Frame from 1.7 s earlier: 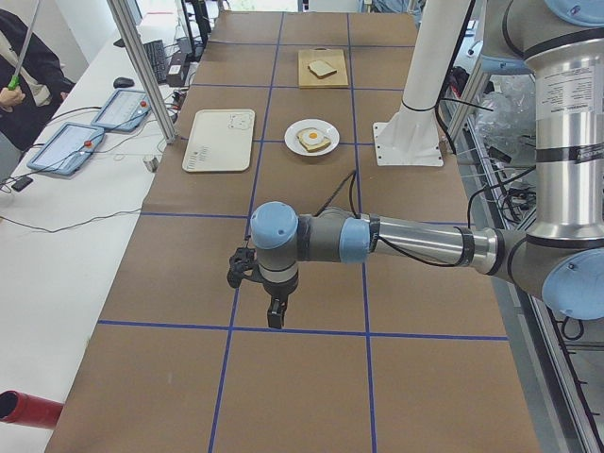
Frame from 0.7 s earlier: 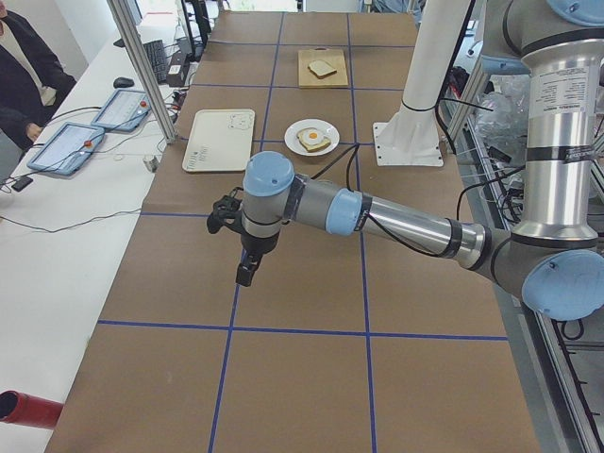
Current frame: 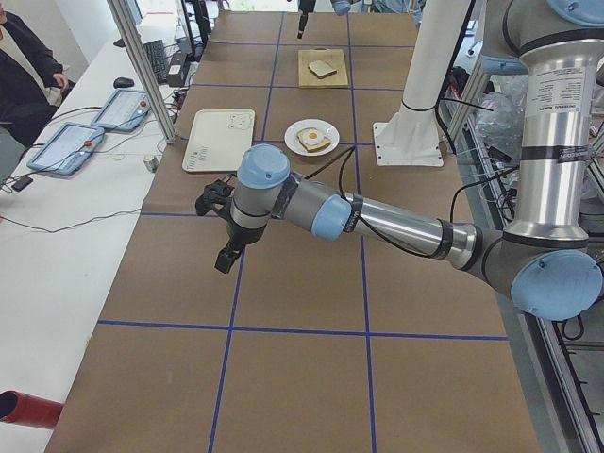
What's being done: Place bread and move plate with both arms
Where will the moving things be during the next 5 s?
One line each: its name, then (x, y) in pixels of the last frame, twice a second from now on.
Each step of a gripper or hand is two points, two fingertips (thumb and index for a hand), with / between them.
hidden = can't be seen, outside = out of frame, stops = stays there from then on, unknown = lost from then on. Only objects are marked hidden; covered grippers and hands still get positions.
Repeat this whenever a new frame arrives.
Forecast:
plain bread slice: (322, 69) (322, 69) (322, 69) (322, 69) (322, 69) (322, 69) (322, 68) (320, 64) (311, 66) (302, 70) (307, 94)
human hand on the right: (61, 82)/(64, 90) (103, 49)/(106, 53) (118, 32)/(121, 32) (115, 26)/(118, 21) (113, 23)/(113, 15) (112, 22)/(110, 11) (114, 23)/(113, 15) (118, 29)/(121, 28) (119, 31)/(123, 32) (120, 33)/(124, 35) outside
robot's right gripper: (300, 39)/(301, 34) (310, 52)/(308, 47) (314, 61)/(312, 58) (316, 64)/(314, 61) (317, 65)/(316, 63) (317, 64)/(317, 64) (319, 62)/(319, 61) (318, 50)/(318, 50) (310, 44)/(310, 44) (299, 52)/(299, 52) (309, 90)/(309, 90)

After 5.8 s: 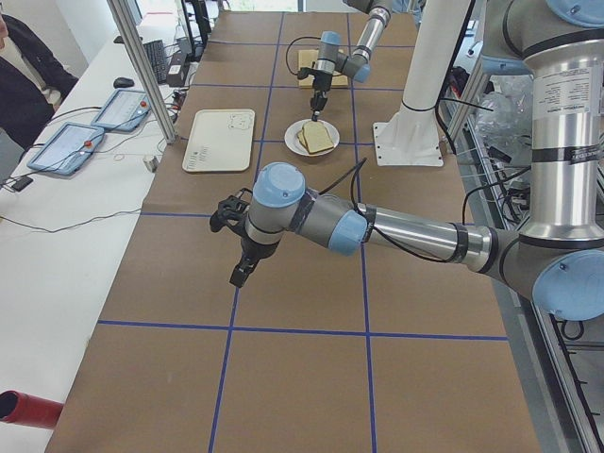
reacher stick with green handle: hidden hidden hidden hidden hidden (73, 59) (62, 51) (49, 43) (45, 39) (48, 38) (60, 38)
human hand on the left: (6, 27)/(3, 22) (6, 27)/(3, 22) (6, 27)/(3, 22) (5, 27)/(2, 22) (16, 45)/(14, 41) (51, 101)/(52, 105) (52, 99)/(56, 102) (49, 89)/(54, 92) (49, 83)/(54, 87) stops
robot's left gripper: (239, 283)/(259, 255) (239, 283)/(258, 255) (238, 281)/(258, 254) (235, 278)/(256, 251) (233, 252)/(253, 227) (255, 202)/(268, 176) (285, 172)/(290, 147) (312, 165)/(312, 141) (325, 162)/(324, 141) (323, 154)/(322, 141) (322, 154)/(321, 142)
robot's right gripper: (313, 122)/(313, 122) (311, 122)/(311, 122) (308, 119)/(307, 119) (298, 106)/(293, 105) (274, 81)/(274, 75) (282, 43)/(280, 35) (299, 14)/(296, 5) (307, 5)/outside stops

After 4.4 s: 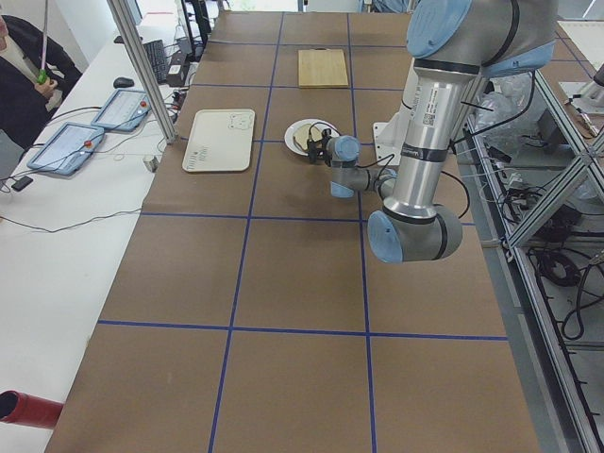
plain bread slice: (310, 137) (310, 137) (310, 135) (310, 130) (293, 121) (271, 115) (239, 123) (214, 131) stops
white plate with egg toast: (311, 137) (311, 137) (312, 136) (312, 132) (296, 122) (275, 116) (242, 126) (217, 134) stops
reacher stick with green handle: (45, 38) (58, 38) (67, 38) (70, 38) (71, 38) stops
robot's left gripper: (324, 154)/(322, 141) (322, 154)/(321, 142) (321, 154)/(320, 144) (321, 145)/(321, 144) (320, 134)/(320, 133) (286, 127)/(286, 126) (242, 136)/(241, 136) (237, 138)/(236, 136) (250, 146)/(245, 132) (258, 156)/(257, 135) (246, 203)/(256, 184)

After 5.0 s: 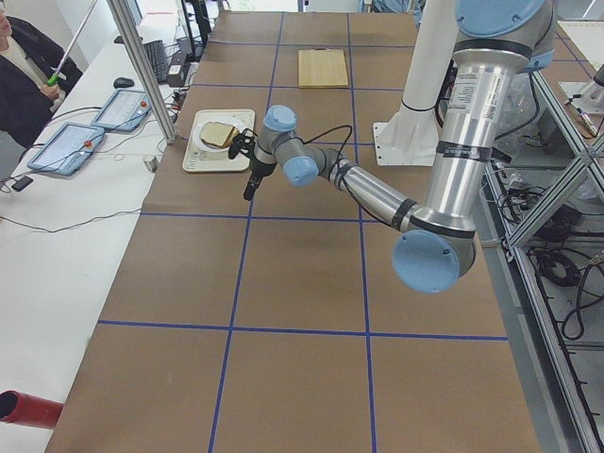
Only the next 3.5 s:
robot's left gripper: (247, 199)/(256, 180) (236, 264)/(253, 242) (246, 304)/(263, 275) (255, 314)/(269, 283) (257, 315)/(270, 284) stops

